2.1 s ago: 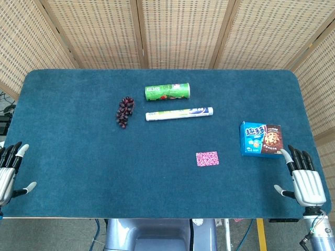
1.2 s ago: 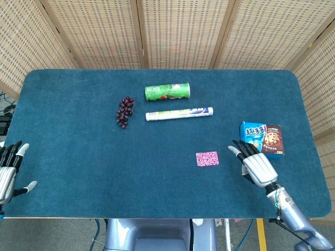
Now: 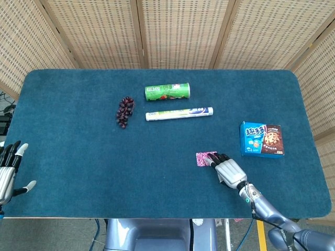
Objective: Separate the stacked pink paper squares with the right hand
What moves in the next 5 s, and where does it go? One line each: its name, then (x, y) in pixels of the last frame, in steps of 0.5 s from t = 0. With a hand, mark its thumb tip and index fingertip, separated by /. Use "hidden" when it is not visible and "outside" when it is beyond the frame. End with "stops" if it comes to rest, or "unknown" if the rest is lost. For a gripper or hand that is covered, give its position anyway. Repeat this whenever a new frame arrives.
pink patterned paper square: (207, 159) (208, 162) (207, 180) (208, 186) stops
pink patterned paper square: hidden (207, 161) (208, 163) (208, 164) (208, 164) (209, 164) (215, 165) (224, 168) (234, 169) stops
right robot hand: (218, 174)/(204, 158) (219, 181)/(205, 166) (221, 200)/(204, 186) (220, 192)/(203, 178) (213, 178)/(197, 163) (215, 179)/(200, 165) (223, 182)/(207, 168) (233, 185)/(217, 170) (241, 185)/(226, 167) (234, 174)/(220, 148) (216, 165)/(206, 142)

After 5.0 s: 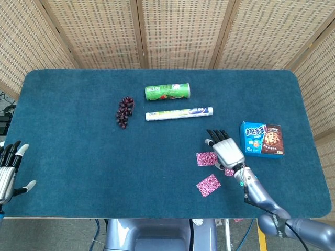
pink patterned paper square: (207, 159) (207, 159) (207, 159) (207, 159) (207, 159) (207, 158) (206, 159) (203, 164) (201, 176) (203, 185) (206, 186)
right robot hand: (216, 165)/(206, 142) (206, 164)/(198, 146) (208, 166)/(200, 149) (208, 167)/(201, 151) (208, 166)/(201, 151) (208, 165)/(201, 151) (207, 166)/(201, 152) (205, 171)/(198, 157) (205, 182)/(195, 169) (208, 192)/(197, 179) (210, 192)/(199, 180)

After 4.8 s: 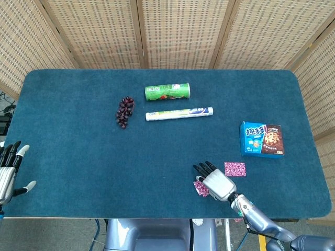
pink patterned paper square: (205, 186) (207, 186) (209, 186) (213, 189) stops
right robot hand: (209, 192)/(198, 180) (212, 192)/(200, 180) (214, 192)/(203, 181) (215, 194)/(205, 184) (217, 194)/(206, 184) (217, 194)/(205, 184) (220, 188)/(208, 173) (233, 175)/(224, 159) (238, 175)/(230, 159) (239, 177)/(231, 161) (238, 178)/(230, 162)

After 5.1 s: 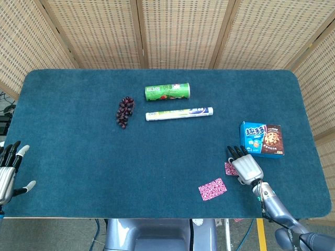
pink patterned paper square: (235, 168) (235, 168) (234, 168) (234, 168) (234, 168) (234, 169) (231, 172) (223, 181) (215, 187) (213, 188) (212, 188)
right robot hand: (238, 178)/(230, 162) (238, 178)/(230, 162) (237, 177)/(229, 161) (237, 177)/(228, 161) (237, 177)/(228, 161) (236, 177)/(227, 162) (232, 179)/(225, 164) (225, 186)/(217, 173) (220, 191)/(210, 179) (218, 192)/(208, 179) (217, 193)/(205, 178)

